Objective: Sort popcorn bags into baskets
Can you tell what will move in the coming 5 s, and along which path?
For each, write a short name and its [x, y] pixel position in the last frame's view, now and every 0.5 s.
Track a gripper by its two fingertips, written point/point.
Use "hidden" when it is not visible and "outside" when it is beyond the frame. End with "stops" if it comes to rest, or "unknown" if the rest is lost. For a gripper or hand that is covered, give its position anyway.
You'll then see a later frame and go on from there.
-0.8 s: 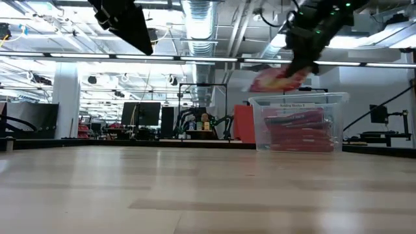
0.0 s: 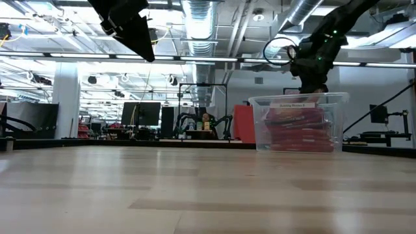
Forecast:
robot's left gripper: [156, 58]/[156, 58] [156, 57]/[156, 57] [179, 21]/[179, 21] [155, 28]/[155, 28] [137, 72]/[137, 72] [144, 39]/[144, 39] [134, 40]/[134, 40] [126, 62]/[126, 62] [120, 90]/[120, 90] [111, 112]/[111, 112] [115, 69]/[115, 69]
robot's right gripper: [298, 102]/[299, 103] [293, 95]/[296, 96] [284, 39]/[284, 46] [309, 15]/[306, 23] [302, 54]/[301, 63] outside outside [328, 55]/[323, 64] [325, 61]/[321, 68] stops

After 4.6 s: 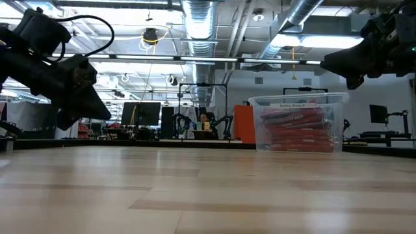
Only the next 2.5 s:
robot's left gripper: [111, 113]/[111, 113] [115, 67]/[115, 67] [115, 73]/[115, 73] stops

